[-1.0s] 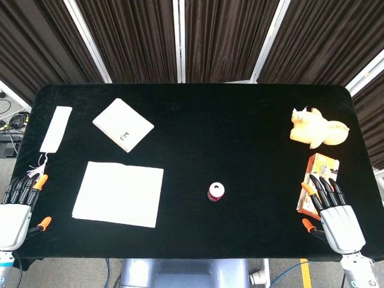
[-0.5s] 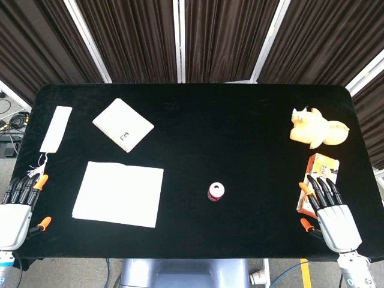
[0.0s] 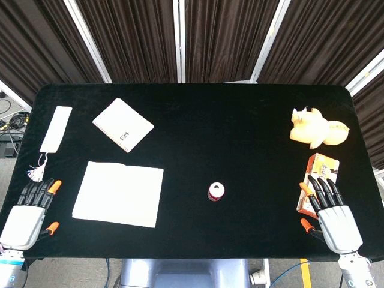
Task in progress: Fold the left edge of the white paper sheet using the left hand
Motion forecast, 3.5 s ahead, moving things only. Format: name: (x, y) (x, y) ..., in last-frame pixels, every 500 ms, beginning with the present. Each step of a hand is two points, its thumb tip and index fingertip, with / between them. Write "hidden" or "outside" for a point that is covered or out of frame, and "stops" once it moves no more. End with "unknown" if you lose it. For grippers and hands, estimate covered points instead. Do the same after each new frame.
white paper notebook with cream cover: (119, 194) (119, 194) (119, 194) (119, 193) (125, 187) (131, 183) (139, 190) (139, 190)
left robot hand: (57, 223)/(60, 181) (73, 228)/(84, 190) (83, 224)/(97, 189) (89, 221)/(105, 186) (93, 214)/(110, 183) (98, 210)/(117, 178) (107, 209)/(124, 179) (107, 208)/(119, 179)

